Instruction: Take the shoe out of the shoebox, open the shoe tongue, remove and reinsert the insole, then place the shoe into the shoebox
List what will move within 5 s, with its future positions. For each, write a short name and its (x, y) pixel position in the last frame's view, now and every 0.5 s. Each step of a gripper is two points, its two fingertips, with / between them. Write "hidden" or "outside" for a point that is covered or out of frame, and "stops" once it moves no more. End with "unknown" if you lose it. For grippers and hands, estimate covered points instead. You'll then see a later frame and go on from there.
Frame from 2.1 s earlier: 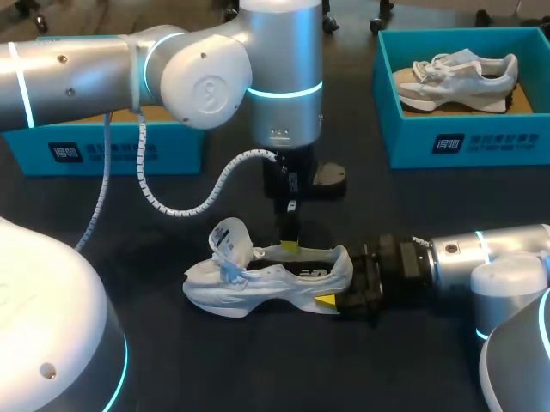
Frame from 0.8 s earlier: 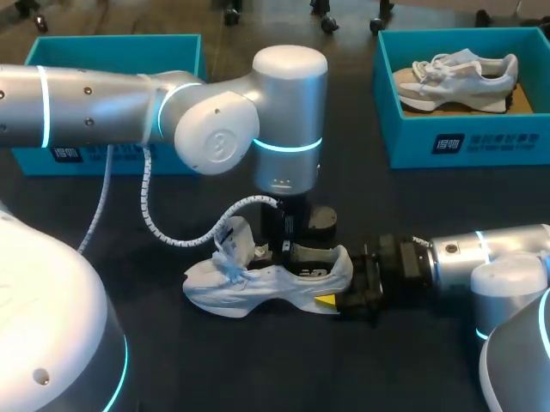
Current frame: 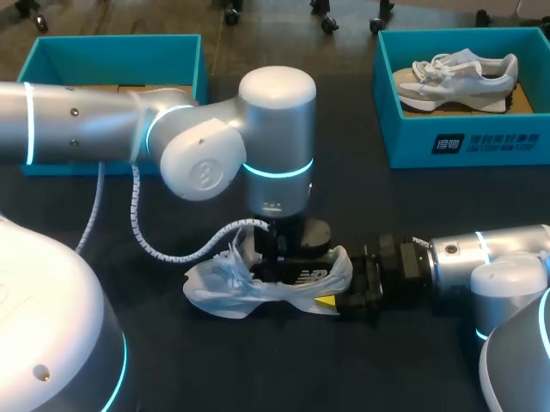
black and blue insole: (270, 276) (270, 276) (272, 273) (273, 269) (276, 267) (278, 264) stops
robot's left gripper: (277, 285)/(275, 299) (280, 282)/(280, 293) (281, 277)/(281, 279) (279, 264)/(278, 266) (274, 253)/(274, 254) (289, 253)/(289, 254) (301, 241)/(303, 263) (299, 244)/(301, 262) (320, 252)/(320, 253) (303, 242)/(308, 269) (305, 244)/(309, 268)

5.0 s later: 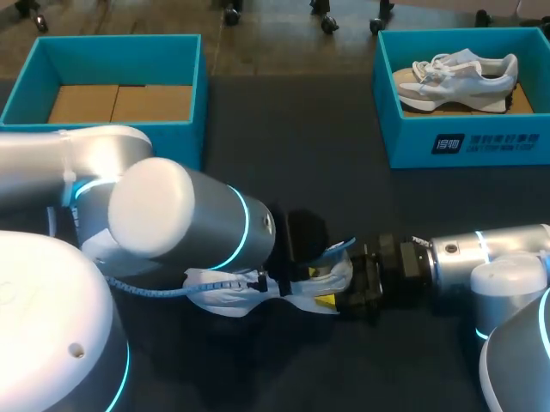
black and blue insole: (281, 263) (281, 263) (281, 263) (284, 256) (312, 232) (333, 190) (334, 151) (343, 136) (319, 108) (307, 106) (283, 101)
robot's left gripper: (305, 244)/(309, 268) (314, 244)/(319, 268) (311, 246)/(317, 266) (319, 248)/(320, 251) (344, 226)/(345, 229) (379, 185)/(379, 187) (372, 142)/(372, 144) (381, 119)/(381, 121) (352, 85)/(353, 86) (343, 84)/(343, 86) (310, 61)/(310, 63)

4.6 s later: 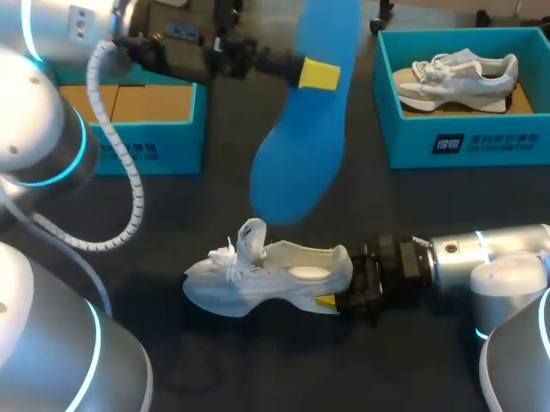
black and blue insole: (305, 106) (278, 100) (260, 99) (255, 97) (253, 103) (252, 107) stops
robot's left gripper: (339, 77)/(339, 78) (306, 67)/(306, 68) (293, 72)/(293, 73) (284, 60)/(284, 61) (283, 68)/(283, 69) (280, 72)/(280, 73) stops
robot's right gripper: (315, 299)/(314, 267) (315, 299)/(314, 267) (315, 299)/(314, 267) (315, 299)/(314, 267) (315, 299)/(314, 267) (322, 302)/(321, 263) (330, 288)/(332, 251) (322, 278)/(323, 240) (314, 276)/(318, 239) (312, 281)/(317, 243) (312, 284)/(315, 245)

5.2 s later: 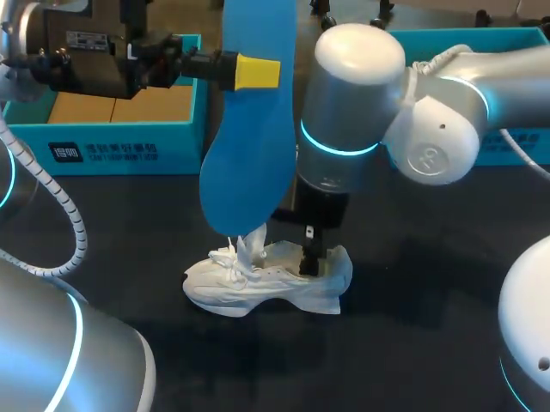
white sneaker: (268, 282) (268, 282) (268, 282) (268, 282) (268, 277) (276, 273) (286, 268) (293, 265) (296, 270) (296, 275) (297, 277)
robot's right gripper: (306, 278)/(309, 238) (298, 259)/(296, 220) (288, 271)/(288, 236) (287, 264)/(288, 255) (288, 259)/(288, 258) (292, 263)/(293, 262) (298, 261)/(300, 260) (304, 265)/(306, 265) (309, 270)/(311, 270) (301, 275)/(311, 276) (298, 259)/(332, 263)

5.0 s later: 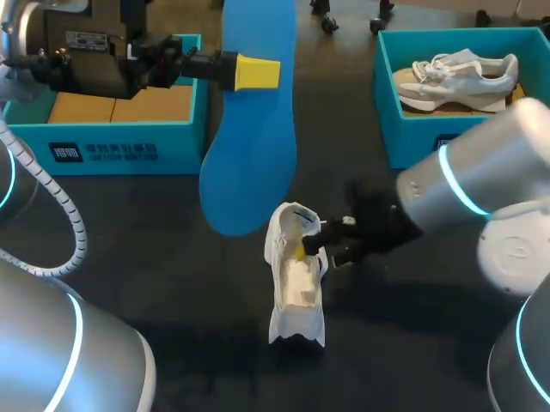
black and blue insole: (252, 107) (252, 107) (252, 91) (265, 56) (276, 54) (286, 71) (293, 100) (292, 124) (283, 151) (284, 168) (291, 177)
robot's left gripper: (279, 73)/(279, 74) (279, 73)/(279, 74) (277, 62)/(277, 64) (287, 27)/(287, 31) (297, 43)/(297, 47) (299, 68)/(299, 73) (309, 124)/(308, 126) (313, 147)/(313, 149) (297, 170)/(297, 171) (299, 191)/(298, 192) (307, 198)/(306, 200)
robot's right gripper: (298, 259)/(332, 263) (325, 232)/(350, 243) (363, 184)/(369, 204) (368, 179)/(373, 201) (368, 179)/(373, 201) (369, 179)/(373, 201) (368, 178)/(373, 200) (368, 178)/(372, 200) (368, 178)/(372, 200) (368, 178)/(373, 200) (359, 161)/(364, 184)

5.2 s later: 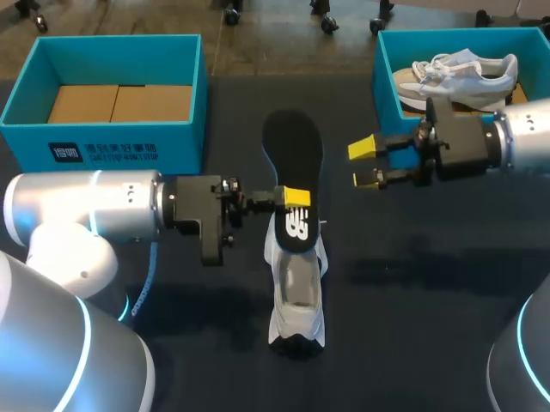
black and blue insole: (293, 180) (297, 182) (297, 179) (297, 180) (297, 180) (298, 177) (301, 182) (305, 189) stops
robot's left gripper: (310, 200)/(309, 201) (314, 201)/(313, 202) (314, 198)/(313, 199) (315, 200)/(314, 200) (314, 199)/(314, 200) (314, 199)/(314, 200) (315, 199)/(314, 201) (289, 183)/(280, 205) (259, 162)/(240, 185) (266, 118)/(235, 142) (295, 96)/(251, 118)
robot's right gripper: (349, 156)/(354, 180) (325, 155)/(328, 182) (308, 154)/(314, 183) (302, 156)/(306, 178) (298, 164)/(300, 177) (297, 165)/(298, 173) (296, 169)/(297, 170) (305, 181)/(305, 183) (305, 187)/(305, 189) stops

